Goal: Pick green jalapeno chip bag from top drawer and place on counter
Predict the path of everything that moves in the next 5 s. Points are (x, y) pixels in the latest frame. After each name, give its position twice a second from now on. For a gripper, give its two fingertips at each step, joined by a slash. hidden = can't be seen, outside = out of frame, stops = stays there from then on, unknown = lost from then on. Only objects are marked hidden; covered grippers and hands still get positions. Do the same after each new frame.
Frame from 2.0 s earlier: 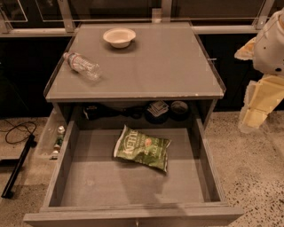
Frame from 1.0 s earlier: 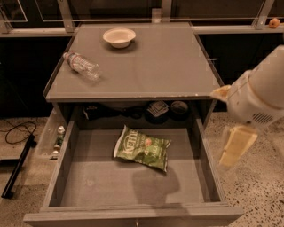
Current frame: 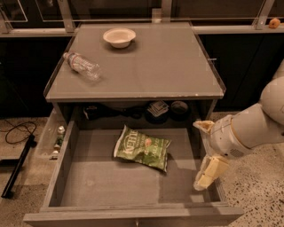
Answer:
robot gripper: (193, 124)/(197, 188) (186, 125)/(187, 186) (178, 126)/(178, 184) (171, 126)/(169, 182) (163, 125)/(160, 178) (155, 124)/(150, 175) (149, 124)/(144, 172) (145, 127)/(140, 168) (140, 135)/(137, 159) (140, 138)/(138, 153) (140, 138)/(138, 148)

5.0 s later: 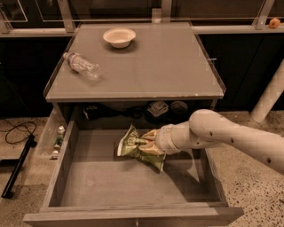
green jalapeno chip bag: (142, 148) (143, 149) (144, 145) (148, 135) (157, 117) (163, 102) (164, 97) (165, 75) (161, 58) (161, 49) (172, 48)
robot gripper: (140, 138)/(138, 148) (140, 139)/(139, 148) (141, 136)/(140, 145) (144, 125)/(144, 136) (154, 106)/(154, 117) (161, 89)/(160, 101) (161, 85)/(160, 97) (162, 63)/(162, 75) (159, 47)/(158, 58) (160, 38)/(158, 48) (171, 37)/(169, 47)

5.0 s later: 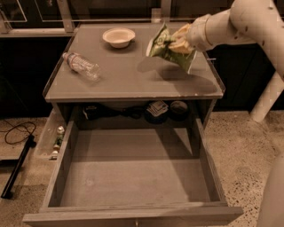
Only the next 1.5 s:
green jalapeno chip bag: (172, 48) (171, 55) (170, 57) (171, 61)
robot gripper: (171, 37)/(169, 47) (170, 44)/(167, 53) (169, 46)/(166, 55) (170, 43)/(164, 63)

